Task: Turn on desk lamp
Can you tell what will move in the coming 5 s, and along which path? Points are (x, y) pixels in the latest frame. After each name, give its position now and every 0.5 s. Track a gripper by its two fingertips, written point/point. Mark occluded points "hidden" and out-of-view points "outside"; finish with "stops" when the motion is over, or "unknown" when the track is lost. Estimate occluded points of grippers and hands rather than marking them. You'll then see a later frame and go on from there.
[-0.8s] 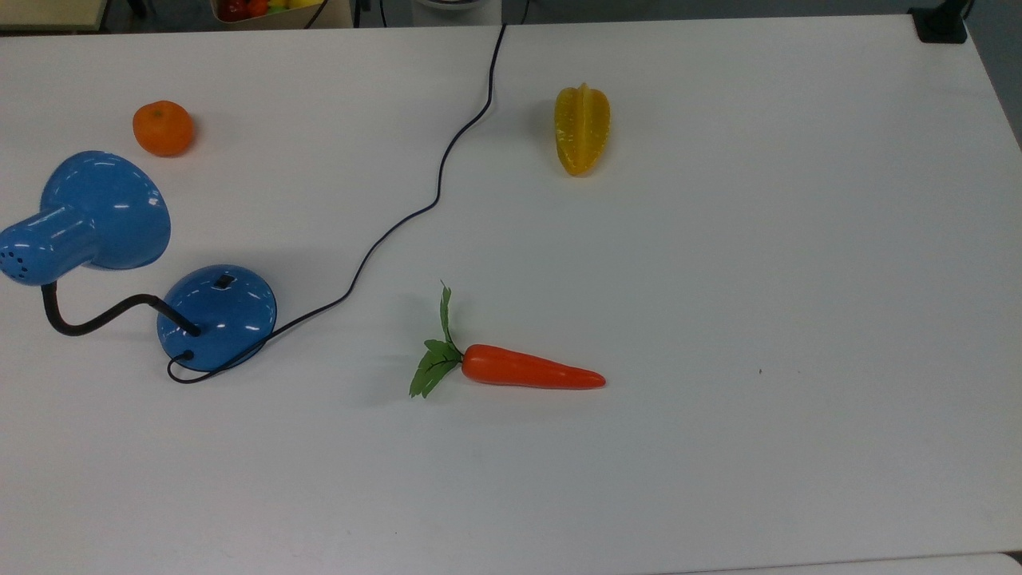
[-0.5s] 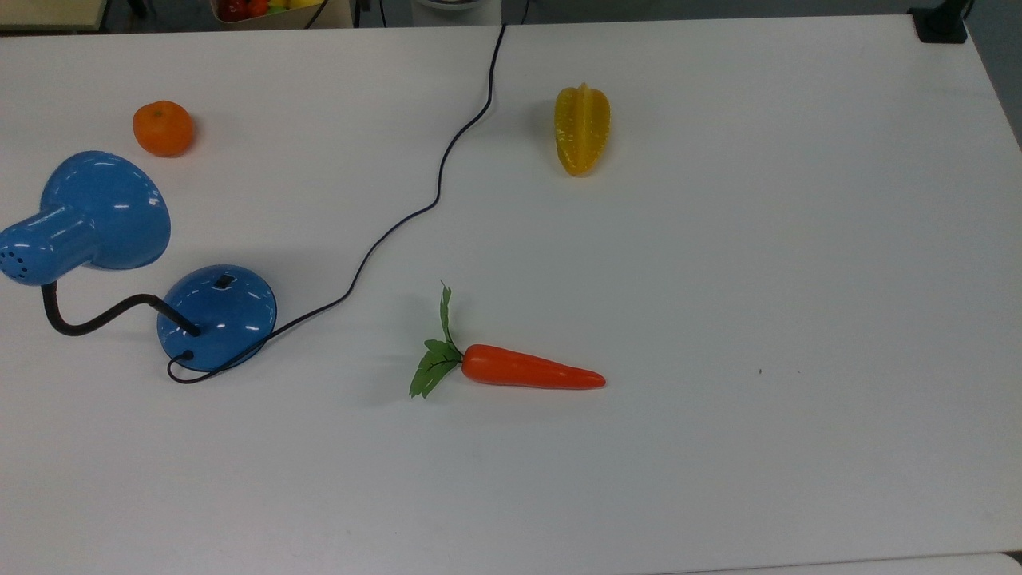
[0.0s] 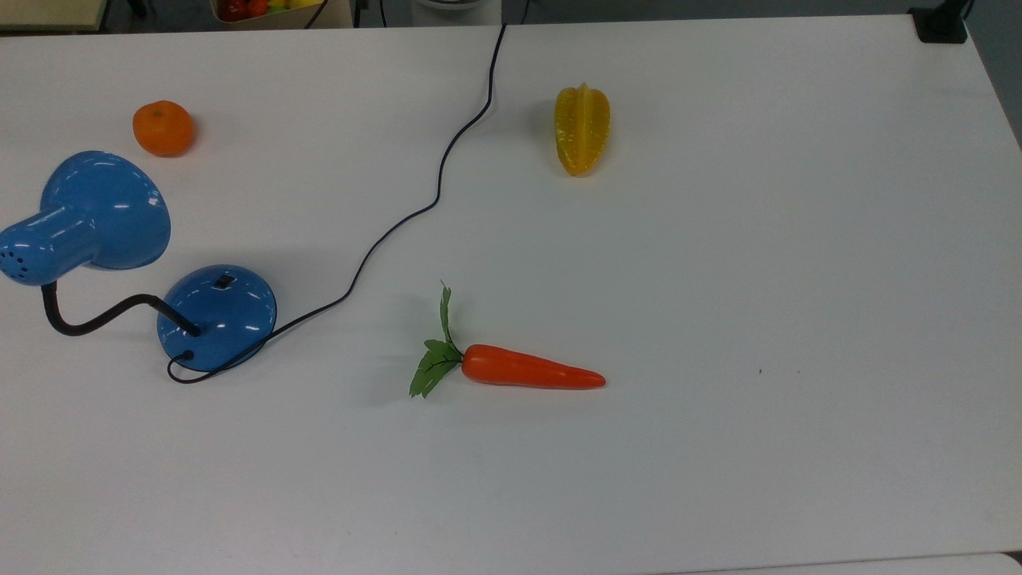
gripper: (367, 3)/outside (382, 9)/(447, 3) (413, 11)/(419, 10) (421, 12)/(422, 12) (350, 54)/(351, 54) (261, 127)/(262, 127) (226, 179)/(227, 179) (220, 223)/(221, 223) (213, 260)/(214, 260) (218, 278)/(218, 278) (220, 282)/(220, 282)

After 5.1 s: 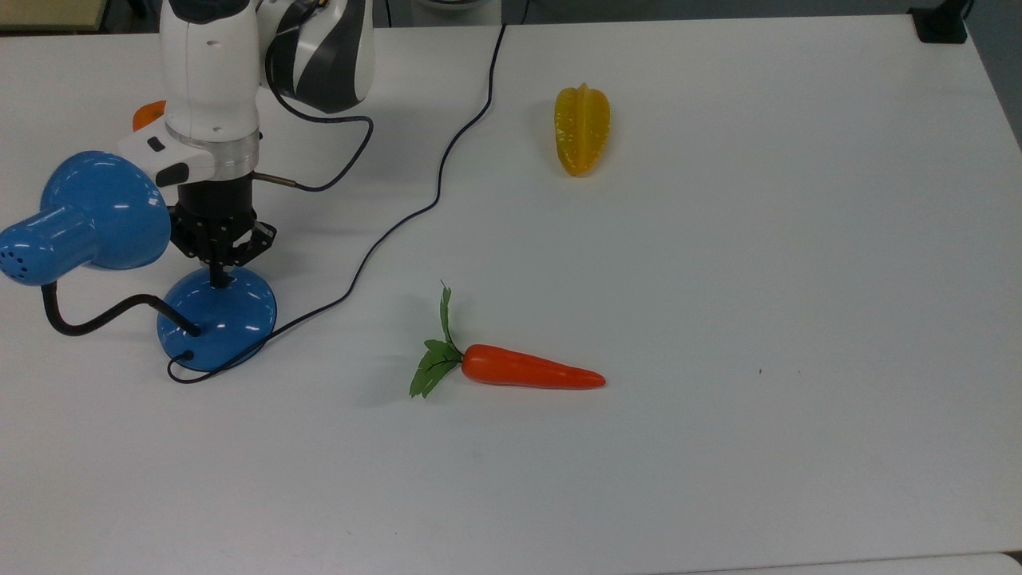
gripper: (220, 282)/(220, 282) (220, 282)/(220, 282) (219, 284)/(220, 284) (210, 282)/(210, 282) (222, 257)/(222, 257) (246, 172)/(246, 172) (254, 82)/(256, 82) (261, 58)/(326, 66) (321, 10)/(410, 19) outside (390, 6)/(482, 3)

